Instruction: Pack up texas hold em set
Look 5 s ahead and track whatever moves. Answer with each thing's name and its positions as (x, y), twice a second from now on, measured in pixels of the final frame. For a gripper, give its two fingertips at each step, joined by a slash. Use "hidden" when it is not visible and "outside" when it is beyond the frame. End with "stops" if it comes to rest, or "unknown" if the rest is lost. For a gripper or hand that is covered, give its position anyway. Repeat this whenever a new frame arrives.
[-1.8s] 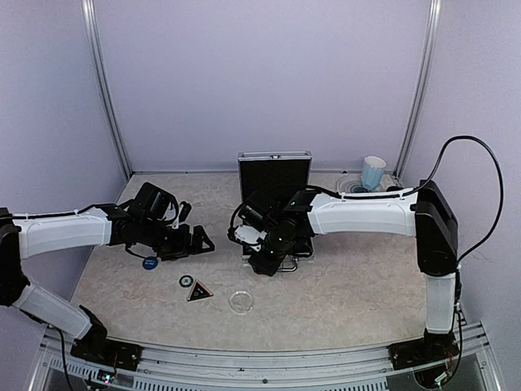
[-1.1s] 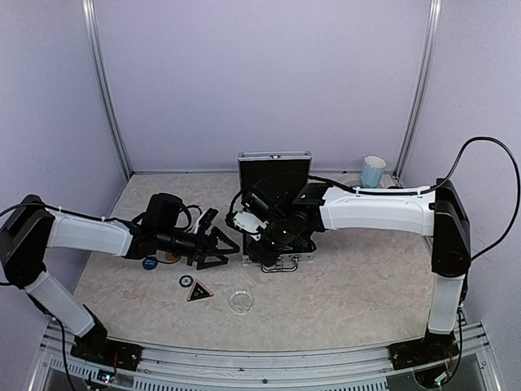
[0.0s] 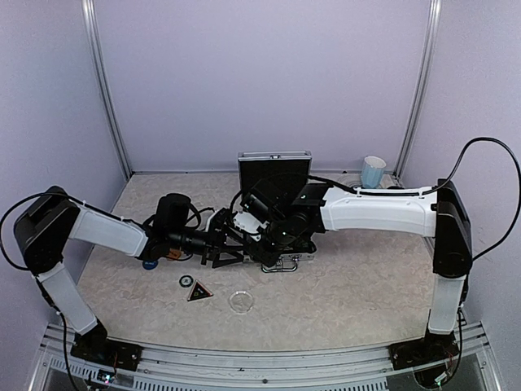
robot's left gripper: (243, 258)/(249, 247) (240, 258)/(245, 245) (239, 256)/(244, 244) (241, 257)/(245, 248) (244, 255)/(247, 249) (247, 255)/(247, 254) (248, 250)/(248, 250) (241, 229)/(241, 229) (247, 235)/(248, 235) (251, 238)/(252, 238) (252, 244)/(253, 244)
robot's right gripper: (252, 260)/(261, 247) (249, 260)/(257, 247) (246, 261)/(254, 248) (244, 262)/(252, 249) (244, 262)/(252, 249) (244, 262)/(252, 249) (240, 269)/(258, 239) (258, 259)/(279, 230) (286, 252)/(311, 227) (297, 250)/(322, 227) (298, 250)/(324, 227)

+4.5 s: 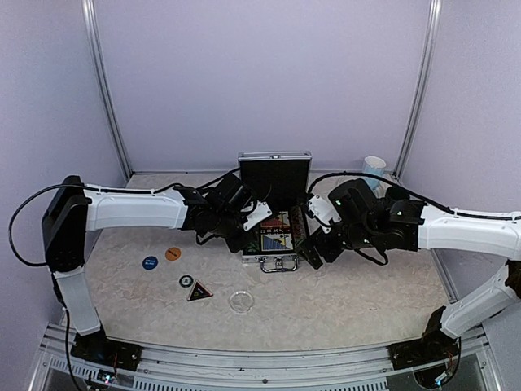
robot's left gripper: (251, 237)/(251, 237) (253, 244)/(253, 244) (252, 250)/(253, 250) (250, 249)/(250, 250) (250, 249)/(250, 250) (246, 243)/(249, 252) (243, 236)/(247, 247) (246, 226)/(251, 237) (245, 235)/(250, 246) (243, 223)/(249, 233) (246, 227)/(253, 236)

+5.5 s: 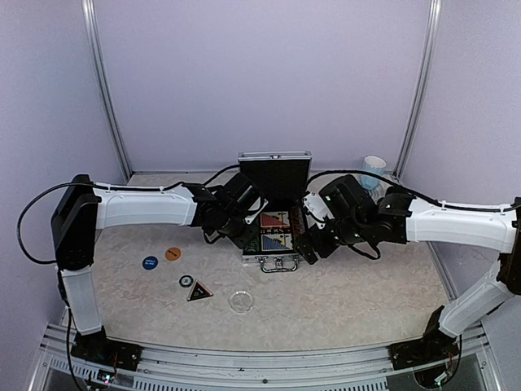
robot's left gripper: (244, 229)/(252, 237) (241, 221)/(250, 227) (238, 220)/(247, 226) (237, 214)/(246, 220) (237, 210)/(247, 215) (235, 212)/(244, 217) (245, 228)/(253, 232) (246, 245)/(253, 250) (246, 248)/(253, 252) (245, 244)/(251, 248) (243, 246)/(249, 250)

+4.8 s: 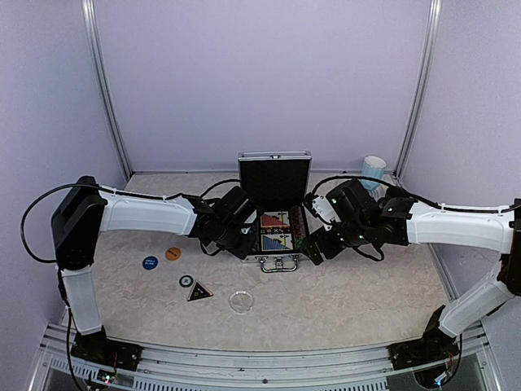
robot's left gripper: (243, 244)/(249, 248) (243, 246)/(249, 250) (242, 239)/(249, 243) (243, 244)/(249, 248) (233, 225)/(245, 230) (188, 220)/(217, 230) (188, 225)/(220, 237) (197, 209)/(230, 216) (174, 204)/(209, 206) (166, 209)/(200, 211) (168, 210)/(202, 213)
robot's right gripper: (302, 249)/(328, 231) (302, 249)/(328, 231) (302, 249)/(328, 231) (302, 249)/(328, 231) (298, 245)/(326, 228) (285, 222)/(315, 212) (292, 226)/(321, 216) (303, 236)/(332, 225) (305, 235)/(334, 223) (307, 223)/(337, 214) (307, 224)/(336, 215)

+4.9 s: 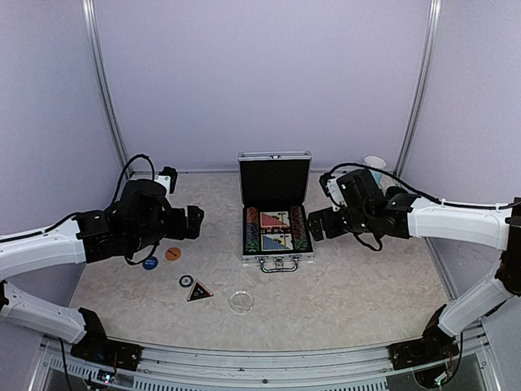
robot's left gripper: (169, 210)/(202, 213) (167, 216)/(200, 219) (171, 215)/(204, 220) (164, 221)/(198, 223) (162, 219)/(195, 223) (156, 220)/(189, 219) (154, 234)/(187, 230) (153, 229)/(187, 224) (147, 228)/(180, 222) (151, 249)/(184, 243) (153, 267)/(186, 263)
robot's right gripper: (307, 224)/(337, 215) (306, 225)/(335, 216) (310, 219)/(341, 213) (309, 223)/(339, 218) (307, 206)/(337, 202) (303, 209)/(334, 205) (303, 220)/(332, 212) (305, 225)/(334, 215) (305, 228)/(334, 218) (307, 239)/(335, 229) (307, 240)/(335, 230)

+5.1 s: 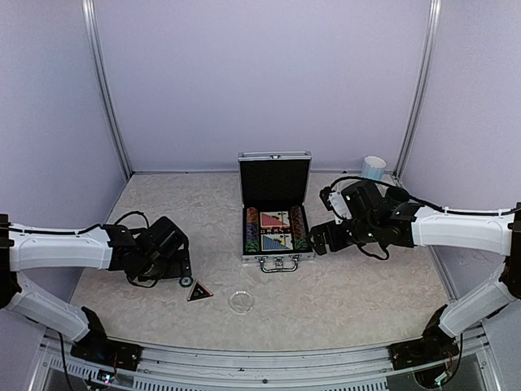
robot's left gripper: (155, 269)/(187, 265) (164, 277)/(192, 275) (165, 280)/(191, 279) (169, 282)/(195, 282) (176, 280)/(204, 280) (185, 274)/(217, 276) stops

